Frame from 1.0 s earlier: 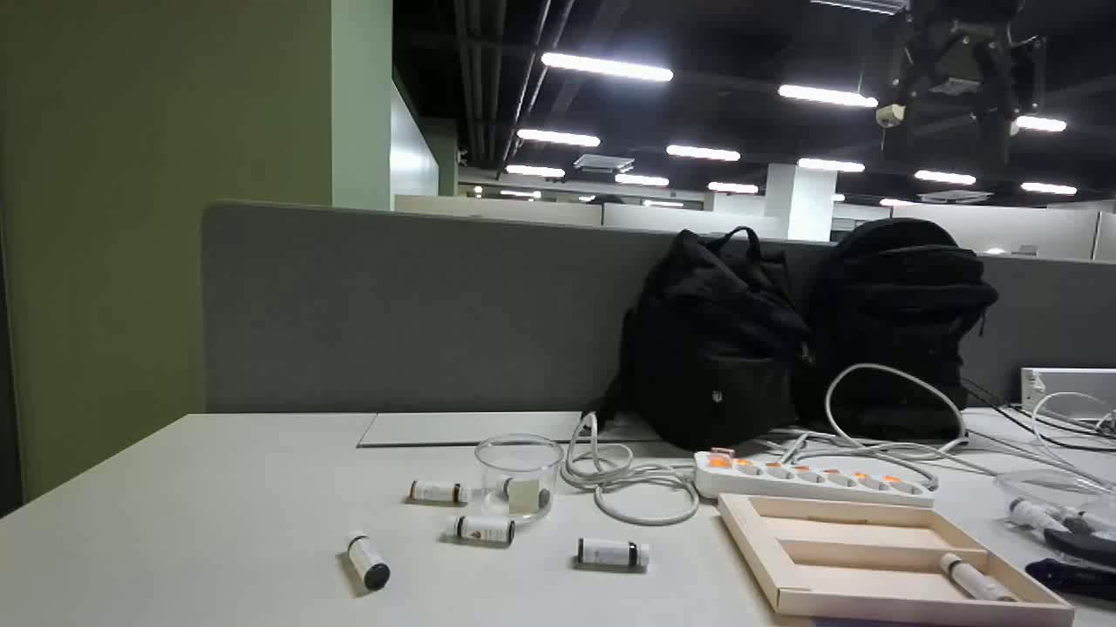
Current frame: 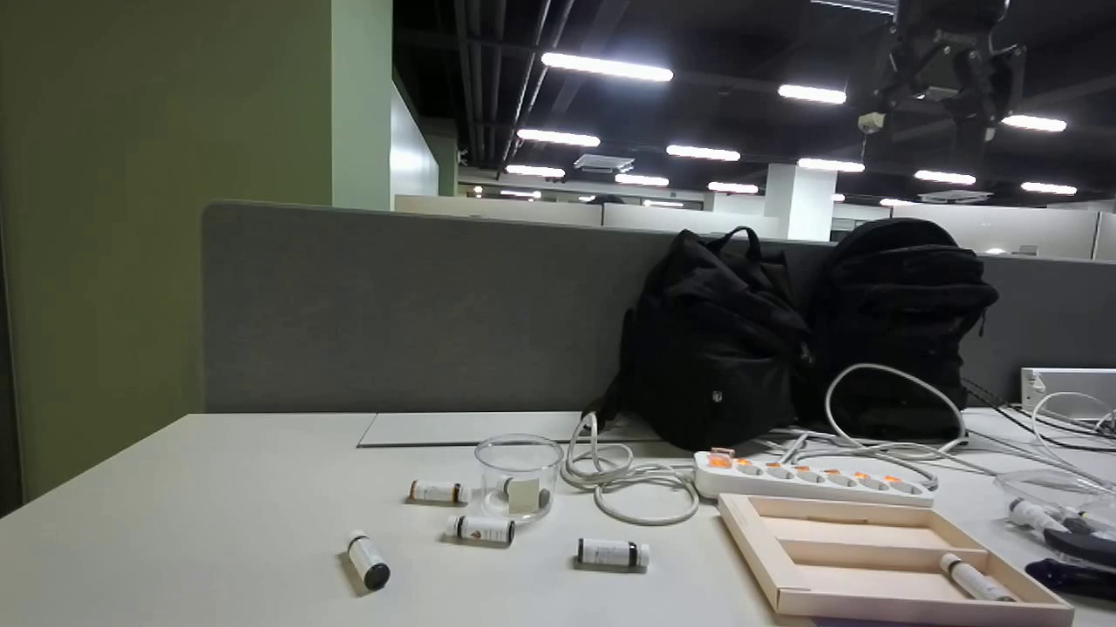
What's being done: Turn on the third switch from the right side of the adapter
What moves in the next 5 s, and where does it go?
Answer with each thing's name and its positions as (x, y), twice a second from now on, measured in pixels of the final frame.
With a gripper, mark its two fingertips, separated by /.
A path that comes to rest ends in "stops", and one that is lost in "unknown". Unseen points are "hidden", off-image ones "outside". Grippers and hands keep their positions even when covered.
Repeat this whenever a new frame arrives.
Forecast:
black two-finger robot gripper: (874, 162)/(970, 171) (798, 245)/(869, 247) (788, 312)/(854, 315) (810, 344)/(876, 349) (840, 423)/(881, 427) (823, 449)/(831, 450) (820, 464)/(828, 466) (821, 467)/(829, 469) (845, 463)/(852, 465) stops

